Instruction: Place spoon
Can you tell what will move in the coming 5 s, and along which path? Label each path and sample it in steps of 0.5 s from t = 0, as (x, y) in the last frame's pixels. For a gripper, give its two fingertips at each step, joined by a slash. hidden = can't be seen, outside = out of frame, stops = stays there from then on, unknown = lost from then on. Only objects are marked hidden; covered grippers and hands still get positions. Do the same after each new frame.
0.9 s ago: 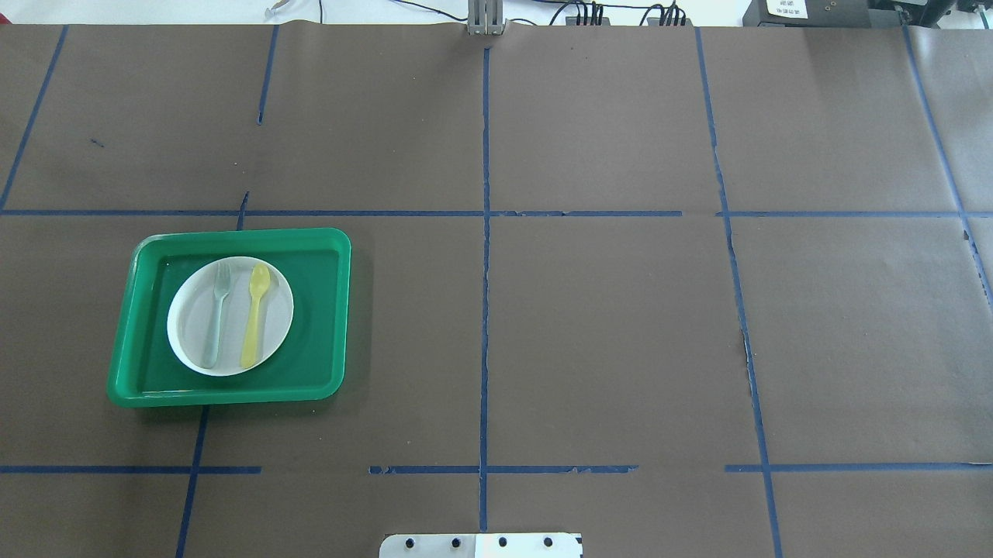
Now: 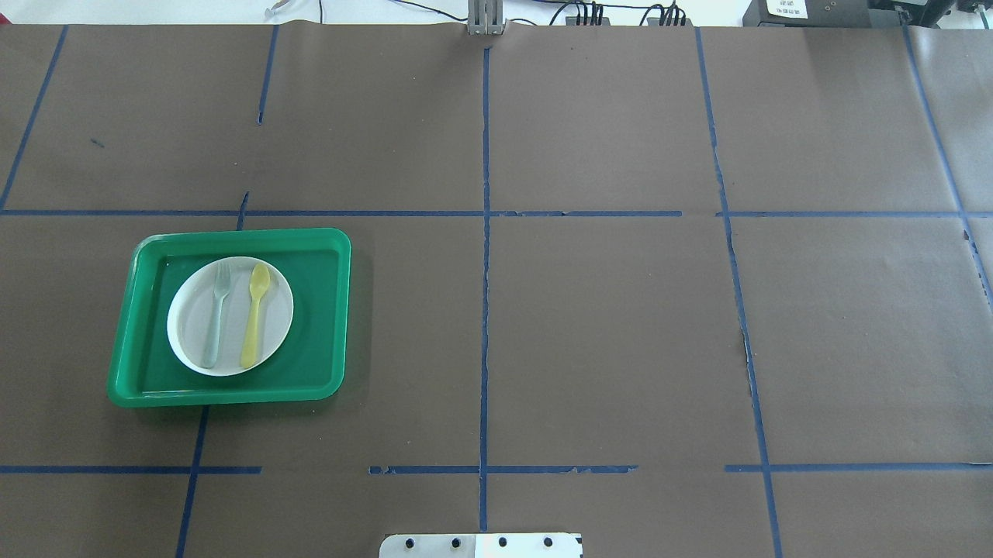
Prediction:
yellow plastic spoon: (254, 313) (254, 313) (254, 313) (254, 313) (254, 313) (254, 313) (253, 308) (251, 303) (279, 290) (306, 289) (312, 296)
robot's left gripper: outside outside/(11, 233) (147, 262)/(204, 261) (209, 293)/(260, 292) (242, 306)/(266, 306) (243, 312)/(268, 312) (245, 313)/(265, 313) (249, 308)/(258, 308) (273, 288)/(283, 287) (306, 290)/(315, 289) (290, 292)/(326, 288)

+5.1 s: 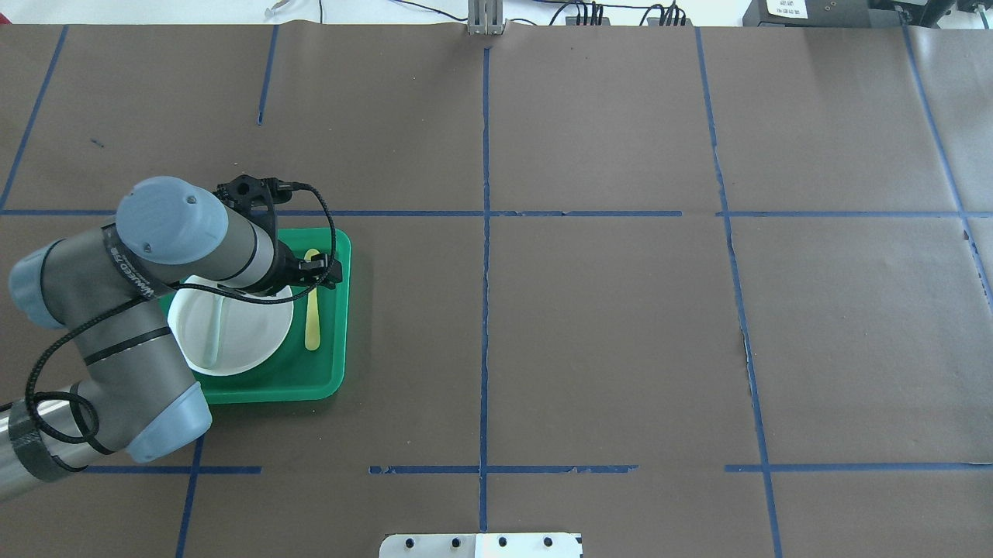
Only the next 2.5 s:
robot's left gripper: (282, 288)/(329, 282) (178, 222)/(241, 224) outside outside outside outside

